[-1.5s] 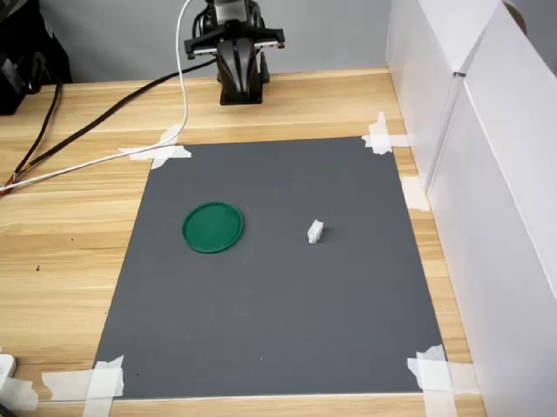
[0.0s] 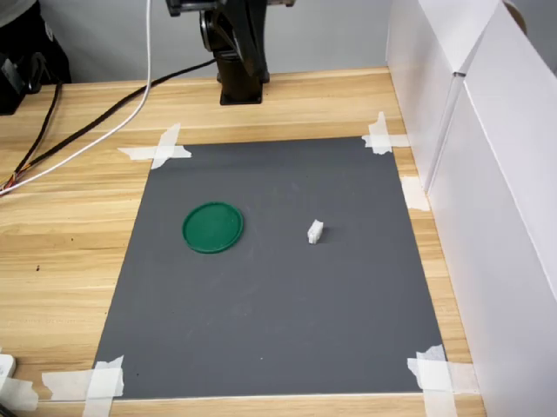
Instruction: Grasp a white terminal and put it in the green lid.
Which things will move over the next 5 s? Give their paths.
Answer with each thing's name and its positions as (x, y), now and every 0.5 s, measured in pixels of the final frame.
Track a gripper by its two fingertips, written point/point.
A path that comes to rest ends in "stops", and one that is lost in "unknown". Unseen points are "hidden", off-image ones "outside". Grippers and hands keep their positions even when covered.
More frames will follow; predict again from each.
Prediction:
white terminal: (315, 231) (315, 231) (315, 231) (315, 231) (315, 231) (315, 231) (315, 231) (315, 231) (315, 231) (308, 229) (273, 220)
gripper: (258, 74)/(258, 74) (324, 100)/(324, 100) (334, 128)/(321, 141) (348, 141)/(322, 175) (339, 170)/(318, 208) (332, 185)/(313, 222) (328, 204)/(310, 242) (327, 211)/(307, 248) (322, 221)/(312, 238) (322, 219)/(311, 237) (286, 195)/(271, 213)

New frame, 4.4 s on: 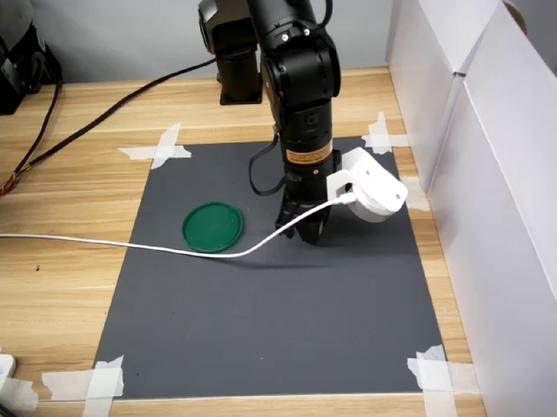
white terminal: (315, 231) (280, 222) (244, 212) (209, 202) (209, 207) (208, 212) stops
gripper: (321, 221)/(311, 238) (304, 198)/(290, 216) (227, 193)/(208, 210) (220, 195)/(204, 210) (219, 202)/(204, 217) (220, 207)/(204, 222) (226, 205)/(194, 233) (230, 195)/(187, 215) (183, 55)/(181, 54) outside (219, 71)/(219, 71)

